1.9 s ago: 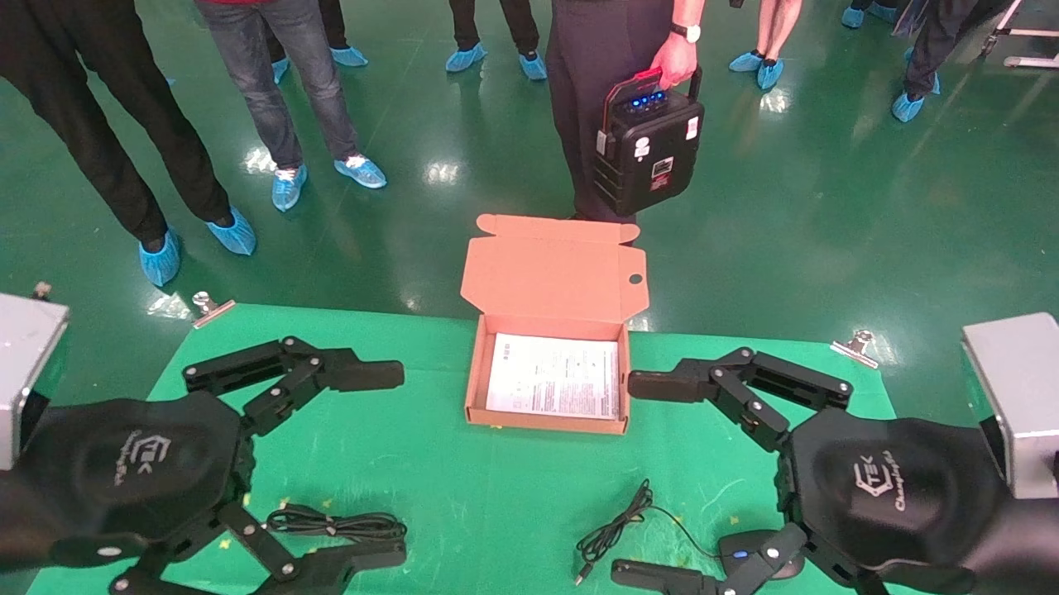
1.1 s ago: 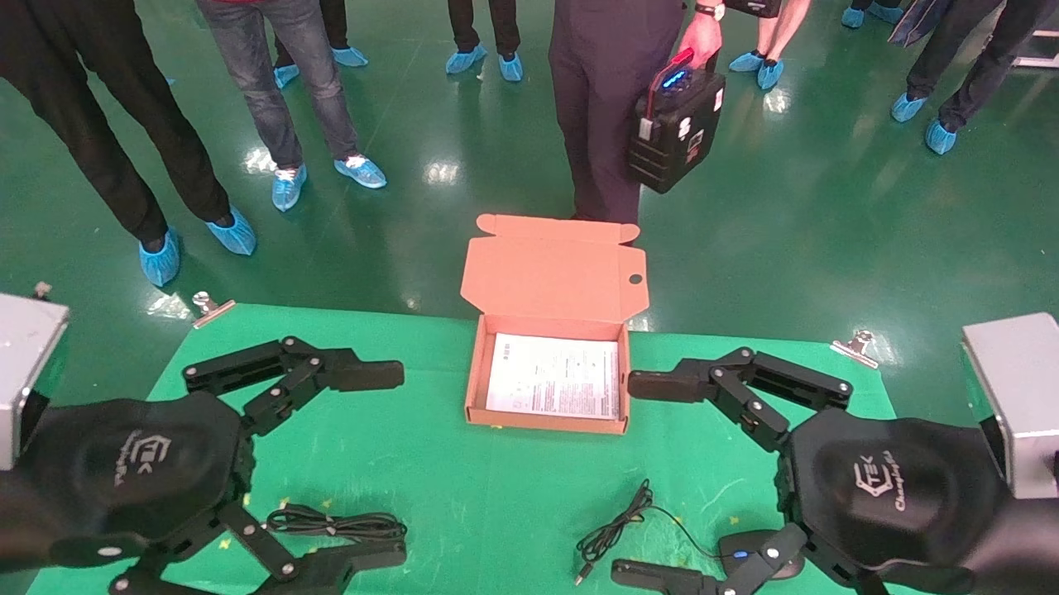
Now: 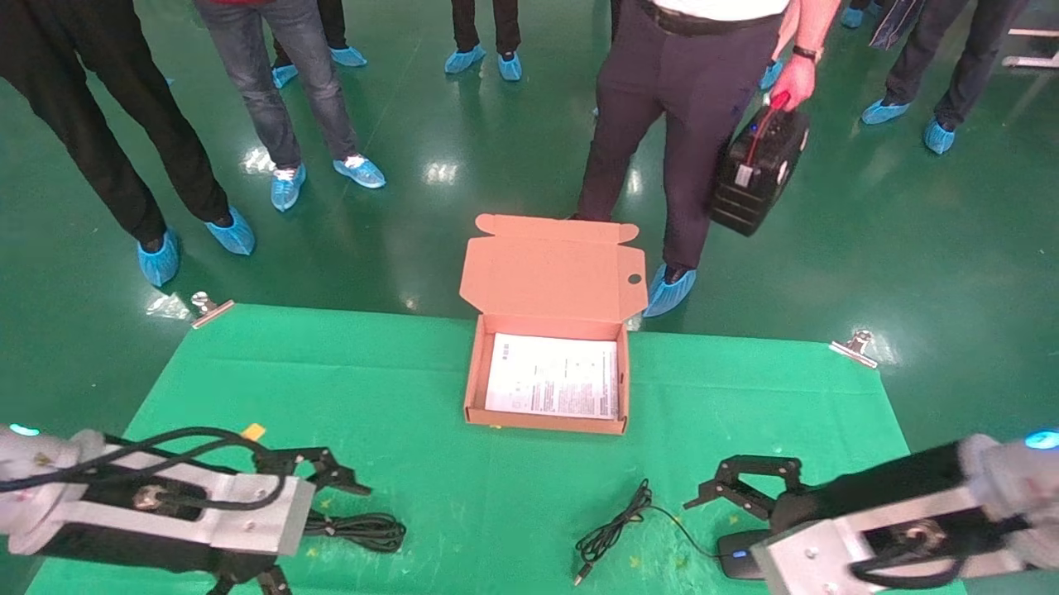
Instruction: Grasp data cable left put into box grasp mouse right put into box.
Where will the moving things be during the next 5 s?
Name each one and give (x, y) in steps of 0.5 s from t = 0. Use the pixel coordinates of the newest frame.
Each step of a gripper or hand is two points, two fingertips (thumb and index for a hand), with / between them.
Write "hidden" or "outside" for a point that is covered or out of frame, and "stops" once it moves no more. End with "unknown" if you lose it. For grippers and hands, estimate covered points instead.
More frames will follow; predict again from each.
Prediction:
coiled black data cable: (336, 526) (336, 526) (336, 526) (336, 526) (336, 526) (336, 526) (336, 526) (336, 527) (336, 527) (294, 492) (300, 348)
black wired mouse: (761, 555) (761, 555) (761, 555) (761, 555) (761, 555) (761, 555) (763, 556) (764, 557) (766, 559) (755, 490) (738, 296)
black case with red handle: (760, 167) (804, 180) (801, 172) (793, 182) (782, 183) (774, 187) (773, 189) (774, 189) (774, 190) (795, 174) (818, 148)
human hand with wristwatch: (771, 98)/(784, 111) (811, 114)/(826, 126) (811, 109)/(824, 122) (804, 115)/(817, 128) (793, 116)/(807, 132) (786, 116)/(799, 132) (785, 117)/(798, 134) (785, 119)/(798, 136) (786, 121)/(798, 139) (806, 105)/(820, 119) (829, 81)/(843, 95)
robot's left gripper: outside/(369, 520) outside/(348, 523) (322, 585)/(344, 514) (324, 571)/(339, 505) (320, 571)/(334, 505) (318, 571)/(331, 506) (322, 566)/(333, 511) (327, 555)/(333, 525) (327, 546)/(330, 534) (295, 524)/(298, 515) (285, 412)/(286, 403)
robot's right gripper: outside/(687, 528) (732, 574)/(681, 507) (692, 558)/(649, 498) (664, 563)/(625, 505) (640, 561)/(605, 505) (635, 561)/(602, 506) (630, 555)/(603, 511) (621, 544)/(608, 522) (623, 528)/(620, 522) (680, 438)/(678, 433) (715, 262)/(714, 257)

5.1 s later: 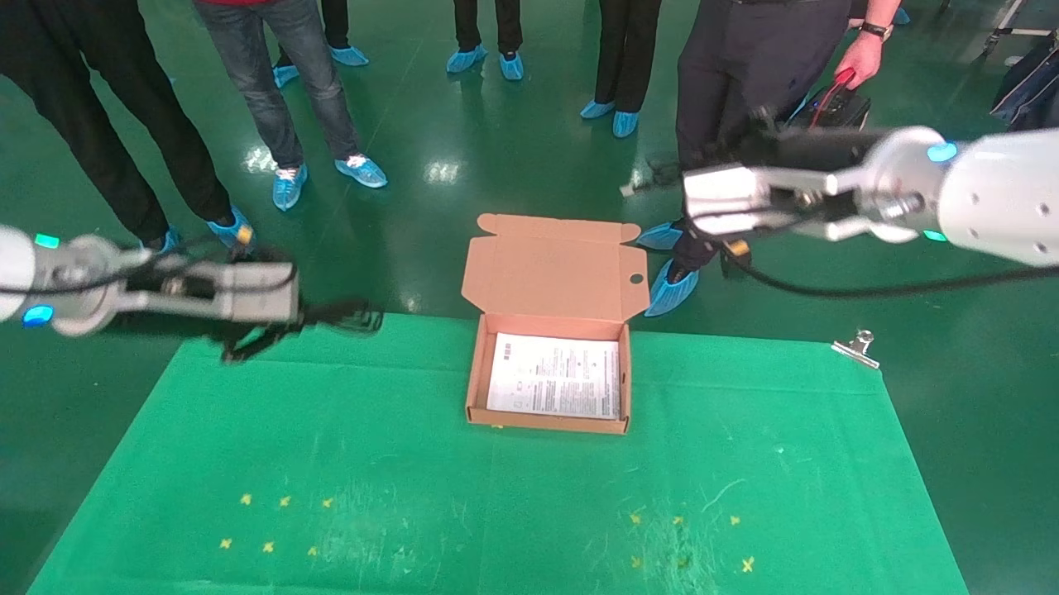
coiled black data cable: (304, 314) (367, 187) (407, 154) (392, 190) (360, 234) (338, 255) (331, 259) (324, 263) (321, 264) (325, 264) (384, 276)
black wired mouse: (735, 251) (571, 212) (554, 212) (553, 215) (546, 272) (537, 323) (530, 345) (524, 368) (523, 378) stops
black case with red handle: (822, 142) (832, 126) (832, 122) (803, 168) (797, 197) (803, 203) (808, 203) (812, 203) (813, 191) (817, 159) (816, 136)
human hand with wristwatch: (834, 76)/(847, 89) (842, 63)/(857, 73) (854, 56)/(867, 69) (827, 94)/(840, 110) (810, 126)/(820, 144) (810, 137)/(819, 156) (817, 135)/(827, 154) (824, 134)/(836, 153) (830, 119)/(843, 136) (832, 89)/(845, 103) (831, 71)/(844, 82)
robot's left gripper: (292, 381)/(294, 372) (351, 241)/(351, 231) (394, 176)/(393, 166) (390, 198)/(389, 190) (345, 259)/(344, 251) (312, 280)/(312, 272) (310, 281)/(310, 273) (310, 282)/(310, 274) (310, 282)/(310, 274) (310, 282)/(310, 274) (353, 283)/(353, 275)
robot's right gripper: (707, 228)/(706, 223) (606, 118)/(606, 111) (523, 65)/(522, 59) (515, 89)/(515, 83) (510, 199)/(509, 194) (493, 249)/(492, 244) (492, 279)/(492, 274) (534, 322)/(534, 318) (553, 354)/(554, 350) (552, 362)/(553, 354) (577, 322)/(579, 296)

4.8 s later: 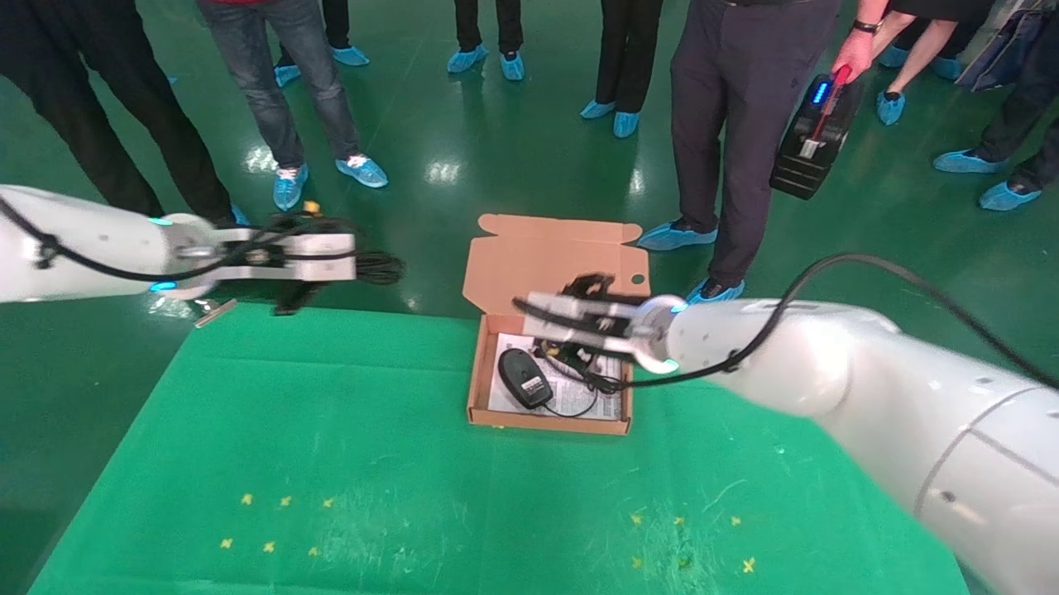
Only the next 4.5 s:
coiled black data cable: (331, 264) (463, 294) (523, 326) (533, 360) (544, 395) (548, 408) stops
human hand with wristwatch: (831, 71)/(844, 83) (831, 70)/(844, 81) (834, 73)/(848, 85) (840, 78)/(854, 91) (846, 84)/(860, 97) (842, 86)/(856, 99) (831, 86)/(846, 99) stops
robot's left gripper: (320, 281)/(320, 273) (435, 293)/(436, 285) (528, 338)/(529, 330) (549, 363)/(551, 356) (544, 366)/(548, 351) (506, 296)/(509, 258) (483, 291)/(476, 233) (494, 354)/(473, 291) (494, 384)/(468, 316) (479, 408)/(454, 330)
robot's right gripper: (555, 346)/(556, 329) (653, 289)/(658, 245) (738, 287)/(745, 220) (746, 286)/(755, 215) (746, 286)/(755, 216) (749, 249)/(760, 176) (755, 259)/(765, 188) (713, 370)/(732, 303) (662, 441)/(683, 372) (625, 481)/(646, 404)

